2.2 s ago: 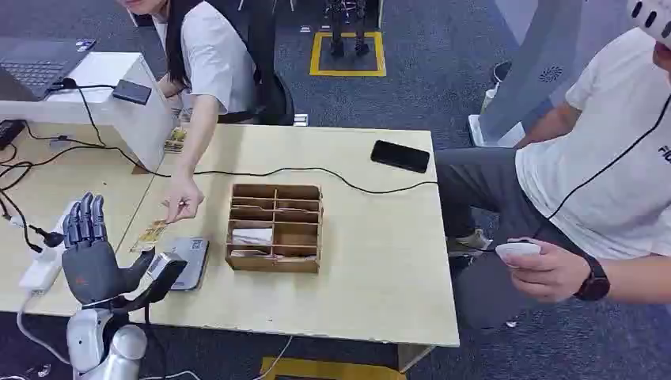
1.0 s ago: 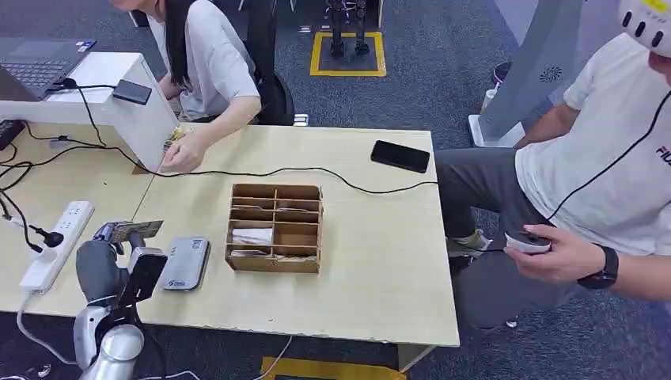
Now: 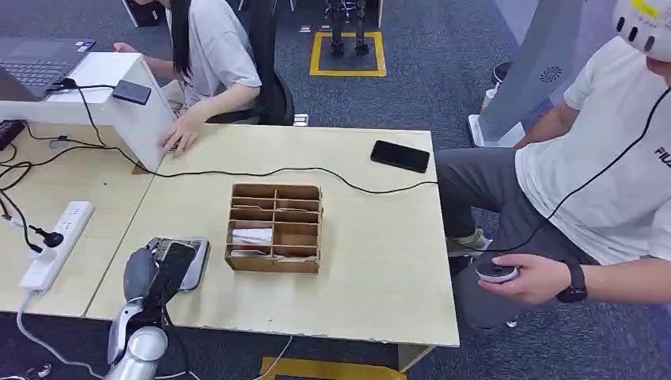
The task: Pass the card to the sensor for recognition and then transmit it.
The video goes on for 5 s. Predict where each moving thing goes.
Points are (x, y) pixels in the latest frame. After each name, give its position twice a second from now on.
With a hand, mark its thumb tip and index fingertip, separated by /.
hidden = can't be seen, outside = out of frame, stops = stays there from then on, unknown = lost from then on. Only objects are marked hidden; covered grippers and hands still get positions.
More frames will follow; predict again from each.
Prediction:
gold patterned card: (174, 250) (173, 254) (159, 262) (145, 251) (133, 234) (119, 212) (130, 170) (151, 155) (159, 146) (164, 132) (168, 126)
grey card reader: (185, 263) (185, 263) (185, 263) (198, 246) (216, 224) (228, 208) (210, 226) (199, 237) stops
white VR controller: (503, 274) (499, 296) (499, 310) (509, 287) (522, 255) (522, 217) (485, 181) (473, 174) (486, 173) (508, 172) (525, 171)
robot hand: (165, 253)/(157, 240) (162, 260)/(155, 247) (151, 267)/(142, 254) (139, 256)/(129, 247) (128, 241)/(115, 236) (115, 219)/(100, 218) (122, 174)/(104, 169) (140, 157)/(128, 148) (153, 161)/(132, 140) (165, 169)/(124, 127) (183, 191)/(142, 136)
woman's right hand (as seen in image): (160, 144)/(164, 152) (161, 141)/(165, 151) (161, 136)/(166, 147) (172, 136)/(176, 146) (186, 138)/(189, 147) (206, 155)/(210, 164) (206, 200)/(215, 212) (182, 177)/(187, 187) (172, 146)/(171, 153) (169, 129)/(163, 136) (169, 123)/(160, 131)
woman's left hand (as seen in image): (115, 44)/(117, 51) (115, 45)/(118, 51) (124, 42)/(121, 51) (133, 45)/(129, 54) (141, 50)/(139, 57) (149, 56)/(149, 63) (154, 64)/(155, 72) stops
operator's right hand (as seen in image, with watch): (493, 259)/(478, 282) (486, 283)/(476, 306) (486, 297)/(479, 321) (500, 272)/(487, 295) (516, 239)/(497, 260) (526, 201)/(497, 215) (500, 172)/(463, 171) (486, 167)/(451, 165) (498, 165)/(463, 164) (518, 162)/(485, 161) (533, 159)/(502, 160)

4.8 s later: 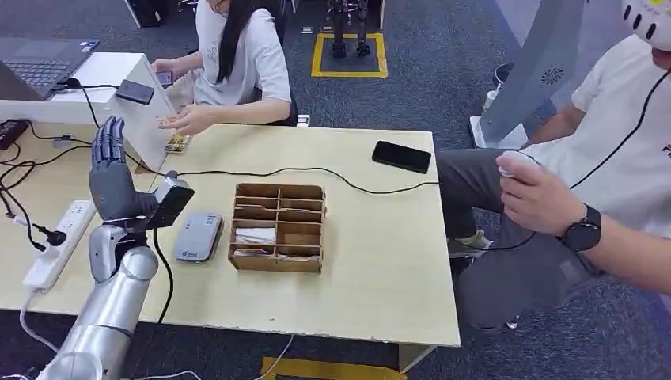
gold patterned card: (167, 123) (171, 130) (175, 138) stops
white VR controller: (521, 171) (531, 170) (540, 169) (533, 174) (518, 181) stops
robot hand: (172, 173)/(120, 119) (200, 217)/(175, 162) (229, 260)/(231, 206) (242, 277)/(258, 225) (246, 277)/(264, 227) (251, 282)/(266, 227) (251, 281)/(264, 225) (250, 279)/(261, 223) stops
woman's right hand (as seen in image): (168, 119)/(158, 126) (170, 130)/(163, 139) (173, 140)/(168, 152) (174, 142)/(168, 156) (176, 139)/(165, 152) (179, 138)/(166, 149) (180, 131)/(166, 149) (179, 133)/(166, 150) (188, 141)/(178, 157) (212, 159)/(208, 171) (236, 177)/(237, 184)
woman's left hand (as seen in image): (155, 66)/(157, 75) (156, 69)/(156, 72) (158, 72)/(154, 70) outside outside outside outside outside (172, 99)/(165, 98) outside outside
operator's right hand (as seen in image, with watch): (530, 160)/(498, 160) (537, 159)/(508, 160) (543, 159)/(518, 160) (534, 165)/(510, 169) (520, 173)/(495, 180) (522, 171)/(498, 176) (521, 171)/(495, 177) stops

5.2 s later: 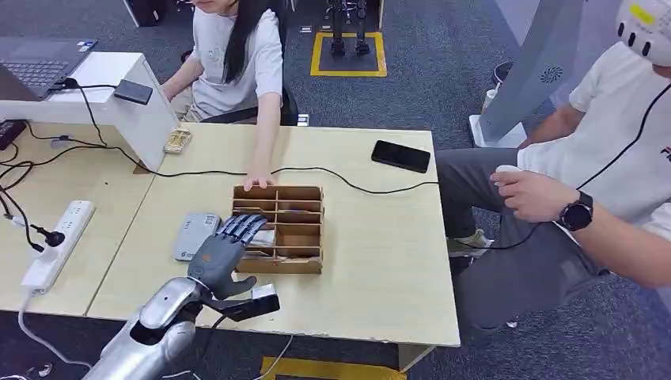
gold patterned card: (253, 253) (251, 254) (249, 255) (239, 233) (217, 179) (195, 124) (218, 137) (219, 145) (206, 149) (192, 154) (174, 147)
white VR controller: (514, 180) (524, 174) (535, 169) (532, 167) (509, 168) (485, 170) (491, 176) (514, 209) (547, 261) (580, 312) hidden
robot hand: (255, 279)/(265, 219) (253, 272)/(260, 229) (251, 264)/(255, 240) (240, 237)/(241, 223) (217, 181)/(215, 165) (193, 125)/(189, 107) (216, 138)/(214, 122) (214, 148)/(211, 124) (195, 156)/(187, 117) (176, 165)/(164, 111) (131, 178)/(106, 117)
woman's right hand (as seen in image): (245, 185)/(248, 190) (243, 186)/(248, 192) (241, 187)/(248, 194) (230, 175)/(235, 183) (205, 144)/(205, 152) (180, 112)/(174, 122) (205, 131)/(200, 141) (210, 142)/(207, 152) (202, 147)/(201, 156) (194, 152)/(195, 160) (181, 146)/(183, 155)
operator's right hand (as seen in image, with watch): (517, 172)/(491, 177) (528, 166)/(502, 170) (539, 159)/(513, 163) (537, 156)/(511, 161) (518, 158)/(489, 166) (498, 160)/(467, 172) (504, 165)/(473, 178) (519, 196)/(495, 215) (540, 244)/(530, 271) (561, 292)/(564, 328) outside

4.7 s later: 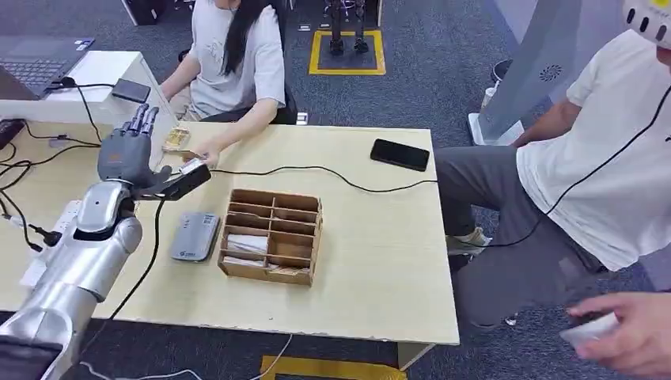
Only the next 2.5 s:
gold patterned card: (187, 155) (171, 143) (175, 137) stops
white VR controller: (593, 333) hidden hidden (570, 337) (528, 311) (491, 255)
robot hand: (169, 168)/(155, 108) (118, 182)/(90, 120) outside outside outside outside
woman's right hand (as seen in image): (191, 154)/(193, 162) (179, 142)/(179, 151) (182, 132)/(178, 144) (179, 129)/(179, 143) (181, 141)/(176, 152) (181, 141)/(176, 151)
operator's right hand (as seen in image, with watch): (569, 311)/(578, 351) outside outside (565, 337)/(579, 352) (528, 314)/(540, 327) (488, 247)/(490, 271)

